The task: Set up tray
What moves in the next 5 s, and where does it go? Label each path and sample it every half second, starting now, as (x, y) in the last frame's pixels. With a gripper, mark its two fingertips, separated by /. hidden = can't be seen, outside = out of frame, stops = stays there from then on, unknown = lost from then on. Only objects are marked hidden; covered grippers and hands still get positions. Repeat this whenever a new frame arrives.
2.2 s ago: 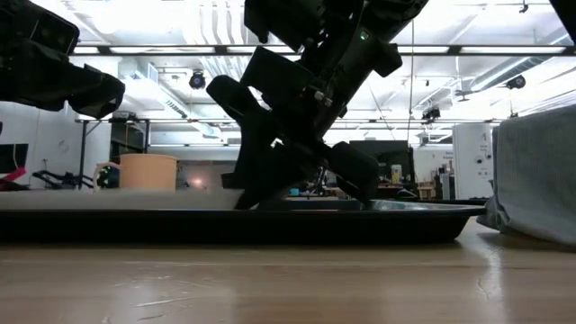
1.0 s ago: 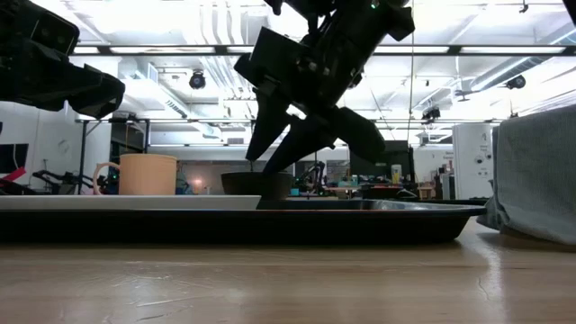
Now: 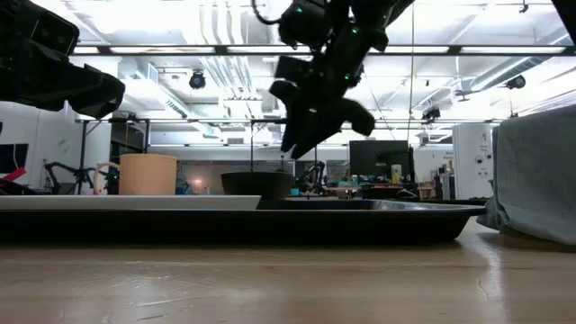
dark green bowl: (256, 185) (256, 185) (256, 185) (256, 185) (256, 185) (262, 181) (267, 177) (272, 173) (239, 163) (207, 153) (177, 147)
robot's right gripper: (291, 158)/(283, 153) (284, 144)/(278, 140) (277, 139)/(274, 136) (287, 150)/(283, 146) (284, 170)/(278, 164) (284, 182)/(278, 177) (284, 185)/(284, 184) (285, 172)/(285, 172) (273, 140)/(273, 140) (254, 130)/(254, 130) (225, 143)/(224, 143)

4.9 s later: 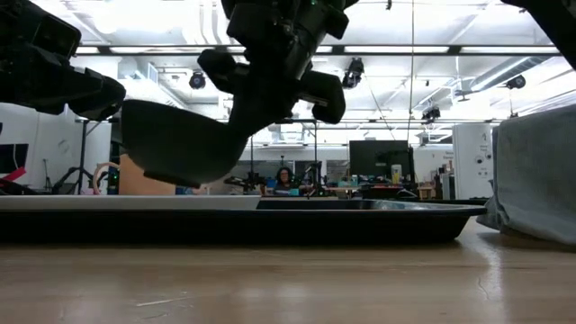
dark green bowl: (181, 145) (162, 151) (153, 142) (151, 161) (156, 164) (159, 162) (162, 166) (150, 164) (138, 162) (145, 167) (148, 169)
robot's right gripper: (228, 141)/(228, 141) (217, 148)/(217, 148) (206, 144)/(206, 144) (204, 182)/(204, 182) (214, 164)/(214, 164) (211, 161)/(211, 160) (212, 164)/(212, 164) (212, 163)/(203, 159) (201, 139)/(196, 135) (218, 138)/(214, 137) (247, 136)/(239, 136)

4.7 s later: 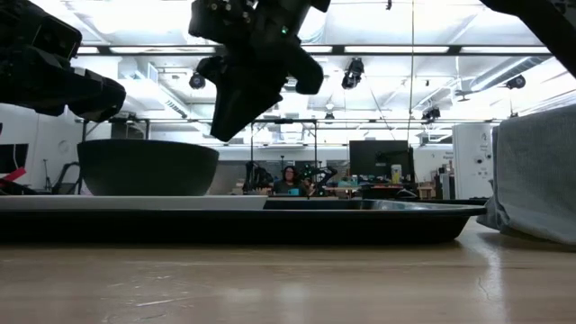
gray cloth napkin: (538, 176) (538, 176) (538, 176) (538, 176) (538, 176) (538, 176) (538, 176) (542, 174) (537, 172) (488, 176) (443, 167)
robot's right gripper: (222, 138)/(216, 137) (287, 133)/(279, 134) (393, 99)/(380, 109) (457, 41)/(445, 51) (546, 31)/(528, 50) outside outside outside outside (464, 118)/(463, 118) (424, 112)/(424, 112)

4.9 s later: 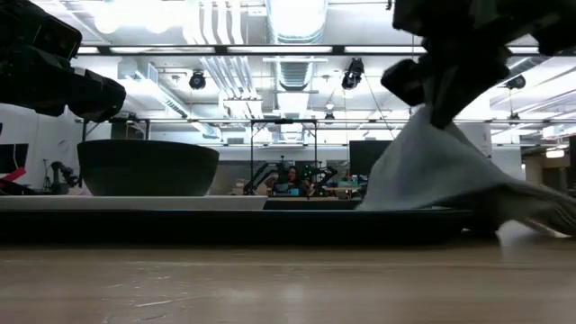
gray cloth napkin: (453, 173) (405, 145) (356, 133) (323, 161) (316, 173) (333, 185) (345, 190) (349, 194) (350, 194) (350, 194) (355, 204)
robot's right gripper: (430, 128)/(430, 128) (391, 41)/(391, 41) (348, 84)/(348, 84) (311, 114)/(311, 114) (329, 148)/(329, 147) (379, 189)/(378, 189) (407, 201)/(387, 193) (387, 162)/(371, 150) (372, 173)/(366, 159) (363, 197)/(356, 182) (391, 153)/(360, 156)

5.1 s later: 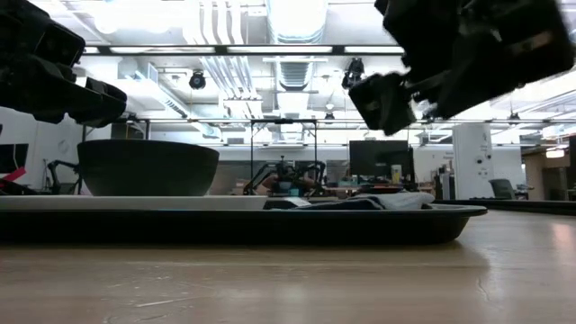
gray cloth napkin: (356, 206) (356, 206) (355, 206) (348, 206) stops
robot's right gripper: (426, 119)/(380, 134) (359, 155)/(353, 160) (366, 201)/(364, 203) (356, 231)/(346, 225) (350, 219)/(337, 214) (346, 208)/(346, 209) (360, 227)/(348, 223) (348, 223)/(333, 218) (346, 217)/(331, 216) (358, 189)/(343, 192) (346, 183)/(337, 188)

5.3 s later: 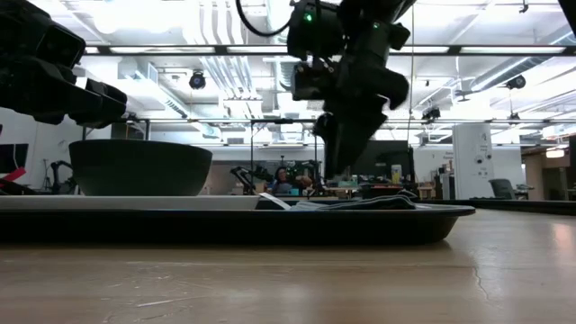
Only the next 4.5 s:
robot's left gripper: (116, 112)/(99, 106) (116, 111)/(99, 106) (117, 112)/(100, 107) (119, 105)/(102, 100) (128, 70)/(112, 62) (112, 38)/(91, 27) (126, 22)/(101, 8) outside outside outside
robot's right gripper: (336, 175)/(327, 180) (324, 163)/(310, 169) (380, 72)/(357, 83) (439, 38)/(414, 49) (454, 36)/(434, 45) (472, 37)/(449, 46) (481, 71)/(455, 75) (493, 84)/(462, 85) (489, 102)/(460, 101) (489, 99)/(460, 99)

